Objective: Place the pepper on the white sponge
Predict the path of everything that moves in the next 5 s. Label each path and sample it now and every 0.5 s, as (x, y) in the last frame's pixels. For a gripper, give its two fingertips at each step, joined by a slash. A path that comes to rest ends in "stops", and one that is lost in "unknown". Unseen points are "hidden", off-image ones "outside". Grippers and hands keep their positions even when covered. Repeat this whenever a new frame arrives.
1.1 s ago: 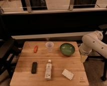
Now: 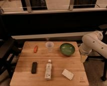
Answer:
robot's right gripper: (83, 62)/(79, 50) (83, 62)/(79, 50) (81, 61)/(78, 49) (76, 57)/(71, 47) (70, 55)/(63, 46) (65, 53)/(57, 45) (62, 51)/(53, 45) (58, 49)/(48, 45) (54, 48)/(44, 45) (52, 46)/(41, 44) (49, 46)/(38, 44)

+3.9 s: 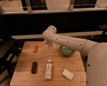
robot's right gripper: (55, 48)/(45, 45) (53, 47)/(42, 44) (50, 46)/(39, 44) (46, 46)/(36, 44) (45, 46)/(35, 45) (44, 47)/(34, 45) (44, 48)/(34, 46) (43, 48)/(34, 47) (43, 49)/(34, 48) stops

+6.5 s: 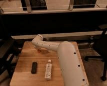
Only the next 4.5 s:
robot's right gripper: (40, 50)/(38, 49) (38, 49)/(38, 48) (37, 46)/(37, 46) (40, 48)/(34, 47) (42, 48)/(33, 47) (42, 49)/(34, 48) (42, 50)/(33, 49) (43, 50)/(34, 49) (41, 50)/(36, 50) (39, 50)/(38, 50)

